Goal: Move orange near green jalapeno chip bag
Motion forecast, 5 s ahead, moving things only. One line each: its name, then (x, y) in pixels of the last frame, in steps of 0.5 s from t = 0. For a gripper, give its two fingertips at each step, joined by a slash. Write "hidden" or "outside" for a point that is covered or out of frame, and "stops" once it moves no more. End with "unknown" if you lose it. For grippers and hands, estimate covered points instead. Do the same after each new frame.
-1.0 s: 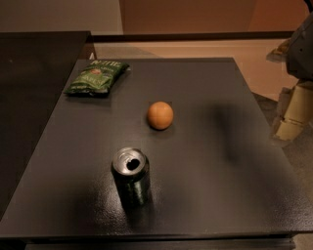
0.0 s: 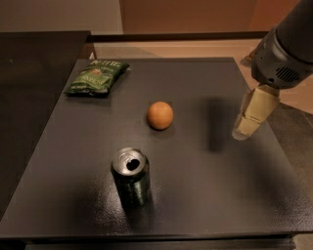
orange: (160, 116) (160, 116) (160, 116) (160, 116) (160, 116) (160, 115) (160, 114) (155, 102) (145, 89) (137, 82) (132, 77)
robot gripper: (238, 137)/(242, 62) (209, 133)/(217, 68) (186, 134)/(193, 73) (170, 137)/(174, 79) (162, 138)/(164, 88) (156, 136)/(157, 96) (155, 125)/(154, 103) (150, 112)/(149, 91) (140, 99)/(140, 79) (131, 91)/(132, 72) (126, 84)/(127, 67)

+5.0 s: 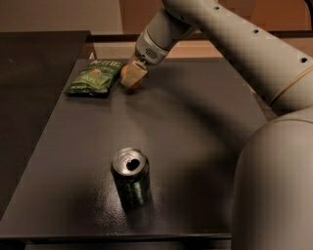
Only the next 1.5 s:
robot gripper: (126, 84)/(127, 67) (123, 84)/(125, 68) (123, 85)/(124, 69) (121, 94)/(125, 65)

